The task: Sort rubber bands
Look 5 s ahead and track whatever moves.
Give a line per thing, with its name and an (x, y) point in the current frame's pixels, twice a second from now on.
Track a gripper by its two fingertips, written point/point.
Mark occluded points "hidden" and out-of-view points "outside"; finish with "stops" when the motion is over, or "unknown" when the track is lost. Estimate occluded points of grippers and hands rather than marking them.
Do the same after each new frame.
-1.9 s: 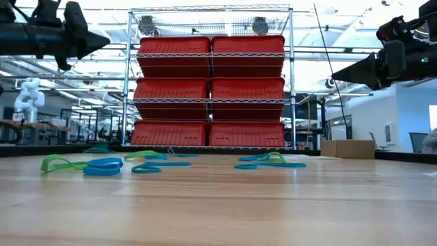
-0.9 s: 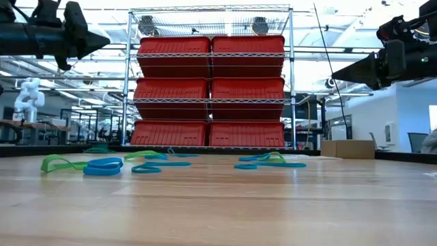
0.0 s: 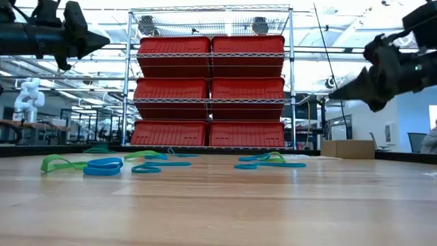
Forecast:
clear plastic zip bag: (311, 157) (311, 157) (311, 157) (311, 157) (311, 157) (279, 140) (247, 122) (228, 111) (229, 111) (228, 111) (225, 111)
robot's left gripper: (111, 42)/(111, 42) (111, 43)/(111, 42) (111, 42)/(111, 42) (120, 66)/(120, 66) (124, 81)/(124, 81) (129, 94)/(129, 94) (145, 77)/(145, 77) (183, 76)/(183, 76) (210, 81)/(210, 81) (212, 75)/(212, 74) (212, 74)/(212, 74)
robot's right gripper: (328, 101)/(328, 101) (319, 102)/(319, 102) (312, 122)/(313, 121) (313, 150)/(312, 146) (306, 161)/(304, 157) (276, 139)/(276, 139) (240, 94)/(240, 94) (230, 78)/(230, 78) (230, 78)/(230, 78) (230, 78)/(230, 78) (222, 66)/(222, 67)

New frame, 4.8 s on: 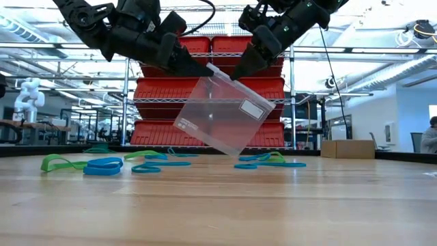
clear plastic zip bag: (225, 111) (225, 110) (225, 110) (226, 110) (221, 107) (216, 105) (212, 102) (211, 99) stops
robot's left gripper: (213, 73)/(213, 73) (212, 74)/(212, 74) (214, 71)/(214, 71) (213, 72)/(213, 72) (212, 74)/(212, 74) (209, 63)/(209, 63) (206, 59)/(206, 59) stops
robot's right gripper: (230, 77)/(230, 77) (217, 58)/(218, 60) (214, 67)/(215, 68) (213, 70)/(213, 70) (220, 78)/(220, 78) (231, 85)/(231, 85) (246, 99)/(246, 99) (261, 109)/(261, 109) (253, 72)/(253, 73) (234, 69)/(234, 69) (223, 74)/(223, 74)

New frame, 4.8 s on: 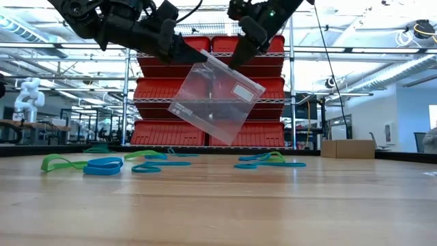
clear plastic zip bag: (216, 98) (209, 96) (208, 98) (202, 96) (195, 94) (190, 92) (189, 82) (188, 76) (190, 79) (215, 88) (232, 96)
robot's left gripper: (206, 59)/(206, 59) (206, 59)/(206, 59) (206, 60)/(206, 60) (205, 62)/(205, 62) (206, 60)/(206, 60) (207, 58)/(207, 58) (210, 48)/(210, 48) (211, 43)/(211, 43) (210, 45)/(210, 45) (223, 50)/(223, 50) (222, 55)/(222, 55)
robot's right gripper: (227, 69)/(227, 69) (219, 82)/(219, 82) (208, 83)/(208, 83) (203, 92)/(203, 92) (195, 78)/(195, 78) (192, 79)/(198, 82) (195, 76)/(195, 76) (189, 65)/(190, 65) (194, 73)/(198, 82) (227, 56)/(229, 65) (251, 37)/(252, 45)

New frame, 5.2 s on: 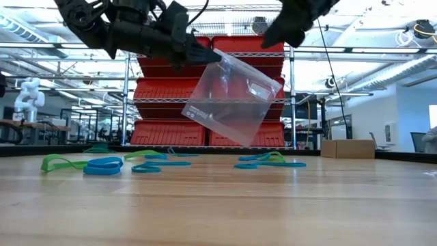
clear plastic zip bag: (232, 98) (225, 104) (223, 108) (224, 108) (225, 108) (227, 107) (228, 106) (228, 106) (227, 107) (222, 104) (215, 101)
teal rubber band: (270, 165) (270, 165) (270, 165) (274, 164) (272, 145) (262, 100) (253, 65) (249, 71) (245, 78) (239, 84) (233, 90)
robot's left gripper: (220, 59)/(220, 59) (216, 67)/(216, 67) (216, 70)/(216, 70) (215, 70)/(215, 70) (216, 69)/(216, 69) stops
robot's right gripper: (264, 41)/(263, 50) (264, 111)/(261, 117) (263, 169)/(262, 167) (268, 184)/(268, 184) (260, 112)/(260, 112) (253, 43)/(253, 43) (250, 57)/(250, 57) (241, 64)/(241, 64) (231, 73)/(231, 73) (227, 74)/(227, 73) (229, 44)/(230, 45)

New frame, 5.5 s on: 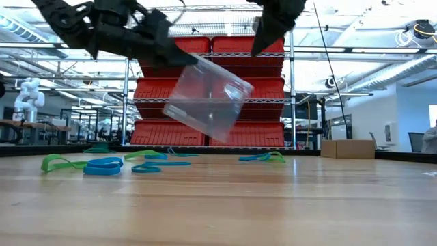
clear plastic zip bag: (208, 98) (183, 86) (171, 82) (167, 80) (166, 80) (166, 80) (166, 80) (166, 81) (165, 82) (163, 92) (158, 113)
teal rubber band: (226, 96) (199, 90) (186, 89) (182, 89) (180, 89) (180, 90) (180, 90) (179, 90) (178, 92) (175, 100) (170, 119)
robot's left gripper: (194, 58)/(194, 58) (168, 51)/(168, 51) (159, 48)/(159, 48) (157, 48)/(157, 48) (156, 49)/(156, 49) (156, 49)/(156, 49) (156, 49)/(156, 49) (156, 50)/(156, 50) (155, 51)/(155, 51) (153, 52)/(153, 52) (150, 80)/(150, 80)
robot's right gripper: (252, 57)/(252, 58) (219, 99)/(219, 99) (179, 127)/(188, 127) (170, 142)/(181, 142) (175, 146)/(183, 145) (174, 147)/(180, 144) (173, 149)/(180, 147) (181, 132)/(184, 131) (220, 120)/(221, 121) (219, 133)/(219, 134) (239, 103)/(239, 103)

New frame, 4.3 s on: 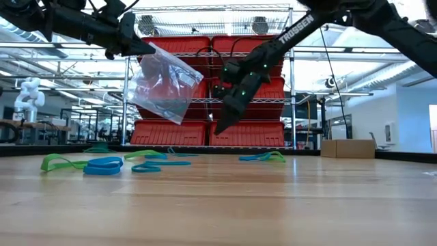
clear plastic zip bag: (165, 83) (160, 104) (155, 125) (156, 142) (177, 139) (198, 136) (192, 120) (179, 101) (170, 90) (173, 88) (178, 82)
teal rubber band: (178, 92) (172, 111) (167, 130) (167, 145) (187, 144) (207, 142) (202, 128) (190, 110) (183, 100) (185, 99) (193, 94)
teal rubber band: (182, 154) (182, 154) (182, 154) (185, 154) (197, 154) (209, 155) (211, 155) (210, 156) (212, 153) (216, 133) (202, 23)
robot's left gripper: (154, 51)/(154, 51) (149, 67)/(149, 67) (156, 104)/(156, 104) (159, 140)/(159, 140) (183, 150)/(183, 150) (206, 120)/(206, 120) (182, 65)/(182, 65) (162, 55)/(162, 55) (162, 56)/(162, 56) (163, 54)/(163, 54) (165, 44)/(165, 44)
robot's right gripper: (213, 135)/(213, 135) (235, 118)/(234, 118) (242, 82)/(242, 82) (244, 77)/(244, 77) (247, 78)/(247, 78) (265, 63)/(265, 63) (237, 111)/(237, 111) (214, 149)/(219, 149) (214, 163)/(216, 162) (223, 119)/(223, 119) (210, 16)/(210, 16)

